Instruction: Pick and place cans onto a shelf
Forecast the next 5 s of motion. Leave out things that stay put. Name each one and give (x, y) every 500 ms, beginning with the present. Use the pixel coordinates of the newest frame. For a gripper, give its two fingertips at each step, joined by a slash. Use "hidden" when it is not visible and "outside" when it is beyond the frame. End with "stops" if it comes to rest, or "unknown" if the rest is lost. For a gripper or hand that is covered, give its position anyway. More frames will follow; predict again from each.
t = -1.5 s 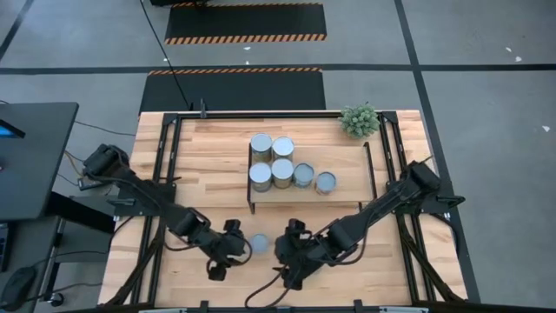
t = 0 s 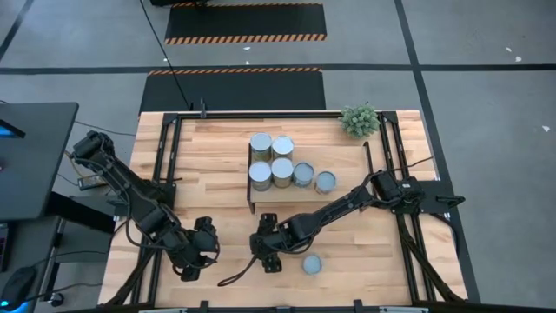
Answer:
robot's left gripper: (218, 253)/(216, 262) (217, 252)/(216, 261) (221, 247)/(220, 256) (225, 243)/(224, 253) (228, 239)/(228, 248) (230, 236)/(230, 245) stops
robot's right gripper: (259, 257)/(258, 233) (259, 255)/(258, 237) (260, 253)/(259, 232) (282, 206)/(283, 184) (304, 150)/(308, 130) (308, 144)/(311, 127) (306, 162)/(307, 146) (305, 165)/(306, 147) (304, 166)/(305, 148) (304, 160)/(305, 142) (320, 145)/(325, 127)

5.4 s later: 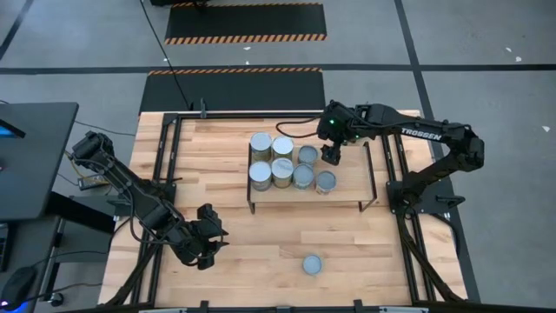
robot's right gripper: (321, 150)/(326, 133) (316, 151)/(321, 135) (311, 150)/(317, 134) (322, 158)/(328, 142) (320, 207)/(325, 189) (303, 266)/(306, 247) (311, 278)/(310, 258) (313, 279)/(306, 255) (315, 277)/(307, 255) (317, 272)/(314, 254) (336, 250)/(337, 231)

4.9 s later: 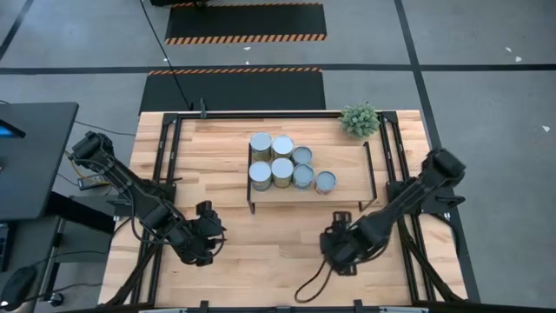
robot's left gripper: (226, 231)/(226, 240) (231, 221)/(232, 229) (232, 217)/(234, 225) (232, 219)/(234, 227) (232, 223)/(233, 231) (226, 205)/(228, 213) (224, 184)/(225, 187) (219, 171)/(219, 172) (216, 159)/(216, 159) stops
robot's right gripper: (333, 255)/(332, 236) (346, 210)/(351, 193) (341, 192)/(346, 175) (336, 191)/(342, 175) (338, 192)/(345, 172) (345, 177)/(355, 158) (351, 167)/(360, 155) (356, 161)/(359, 156) (372, 145)/(372, 145) (361, 154)/(361, 154) (351, 160)/(351, 159)

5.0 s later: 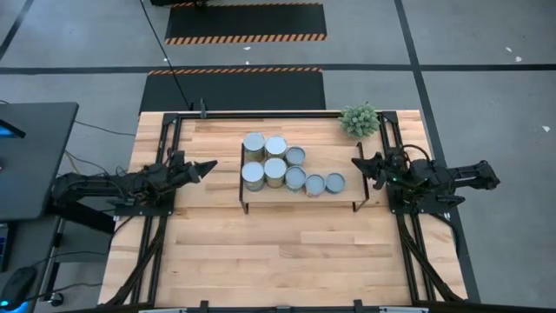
robot's right gripper: (351, 160)/(351, 160) (358, 153)/(358, 153) (361, 180)/(361, 180) (372, 219)/(372, 219) (364, 215)/(364, 215) (357, 204)/(357, 203) stops

